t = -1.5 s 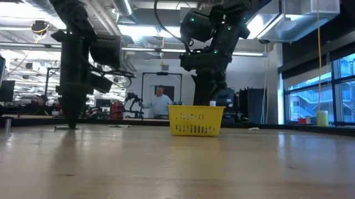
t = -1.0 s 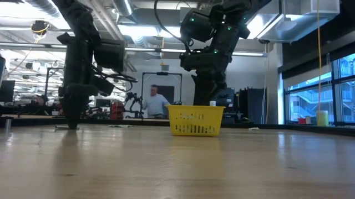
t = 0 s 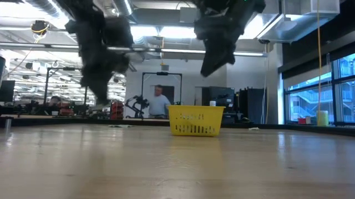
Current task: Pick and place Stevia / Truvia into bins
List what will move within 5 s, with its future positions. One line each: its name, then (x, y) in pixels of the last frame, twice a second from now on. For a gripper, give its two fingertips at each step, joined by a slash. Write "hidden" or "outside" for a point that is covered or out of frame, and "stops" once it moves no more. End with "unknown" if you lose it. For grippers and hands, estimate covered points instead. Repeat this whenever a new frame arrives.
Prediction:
white sweetener packet: (254, 129) (254, 129) (254, 129) (254, 129) (254, 129) (254, 129) (254, 129) (254, 129) (254, 129) (252, 127) (244, 115)
robot's left gripper: (105, 106)/(105, 106) (169, 69)/(169, 69) (189, 102)/(189, 102) (190, 91)/(191, 89) (190, 68)/(191, 65) stops
robot's right gripper: (202, 76)/(204, 78) (225, 70)/(227, 72) (234, 77)/(236, 78) (244, 93)/(247, 93) (248, 106)/(251, 106) (247, 105)/(250, 105) (249, 112)/(252, 112) (249, 116)/(255, 115) (252, 126)/(258, 125) (257, 135)/(262, 134) (260, 134)/(260, 134)

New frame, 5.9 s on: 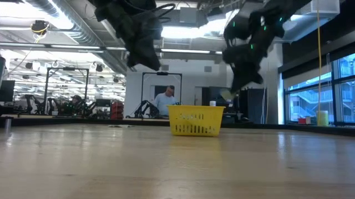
white sweetener packet: (228, 95) (217, 99) (207, 104) (199, 108) hidden hidden hidden hidden hidden hidden hidden
white sweetener packet: (118, 126) (118, 126) (118, 126) (118, 126) (118, 126) (118, 126) (119, 126) (135, 110) (160, 85) (178, 82) (181, 102)
robot's left gripper: (159, 70)/(160, 67) (142, 72)/(143, 70) (141, 73)/(142, 71) (139, 74)/(140, 73) (120, 98)/(122, 98) (118, 121)/(122, 121) (114, 131)/(117, 131) (117, 126)/(117, 126) (161, 75)/(161, 75) (178, 83)/(178, 83) (182, 105)/(182, 105)
robot's right gripper: (232, 95)/(232, 95) (204, 74)/(204, 74) (198, 101)/(198, 102) (200, 96)/(201, 99) (206, 44)/(207, 47) (212, 41)/(213, 45) (212, 41)/(213, 45) (212, 41)/(213, 45) (209, 41)/(210, 44) (206, 42)/(208, 45) (206, 42)/(208, 45)

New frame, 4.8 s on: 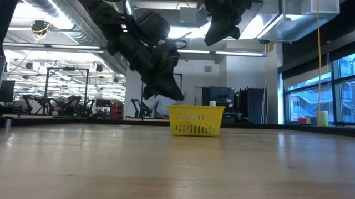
white sweetener packet: (126, 126) (126, 126) (126, 126) (126, 126) (126, 126) (128, 126) (129, 125) (148, 99) (171, 86) (185, 94) (183, 107)
robot's left gripper: (183, 99)/(183, 99) (181, 105)/(182, 104) (162, 87)/(163, 85) (129, 110)/(132, 110) (126, 124)/(130, 124) (122, 132)/(126, 132) (125, 131)/(125, 131) (138, 110)/(138, 110) (183, 64)/(183, 64) (186, 95)/(186, 95) (185, 97)/(186, 95)
robot's right gripper: (206, 42)/(208, 45) (206, 42)/(208, 45) (211, 45)/(213, 48) (211, 45)/(213, 48) (211, 45)/(213, 48) (211, 45)/(213, 48) (212, 46)/(213, 48) (213, 46)/(215, 49) (207, 43)/(209, 46) (207, 43)/(209, 46) (210, 44)/(211, 47)

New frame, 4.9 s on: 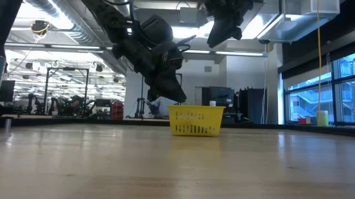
robot's left gripper: (184, 101)/(185, 100) (173, 55)/(174, 51) (138, 23)/(138, 20) (109, 21)/(109, 18) (97, 27)/(97, 24) (98, 38)/(98, 35) (98, 43)/(98, 40) (99, 53)/(100, 50) (98, 59)/(99, 57) (98, 63)/(98, 60) (97, 63)/(98, 61)
robot's right gripper: (209, 44)/(210, 46) (219, 34)/(220, 36) (240, 29)/(241, 33) (260, 29)/(259, 34) (274, 25)/(273, 31) (284, 13)/(282, 19) (285, 13)/(282, 19) (285, 13)/(282, 19) (285, 14)/(282, 19) (285, 17)/(282, 22) (278, 33)/(276, 38)

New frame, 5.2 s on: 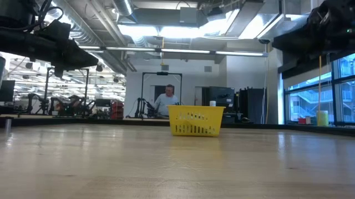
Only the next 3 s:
robot's right gripper: (274, 39)/(273, 43) (272, 49)/(271, 53) (272, 53)/(271, 57) stops

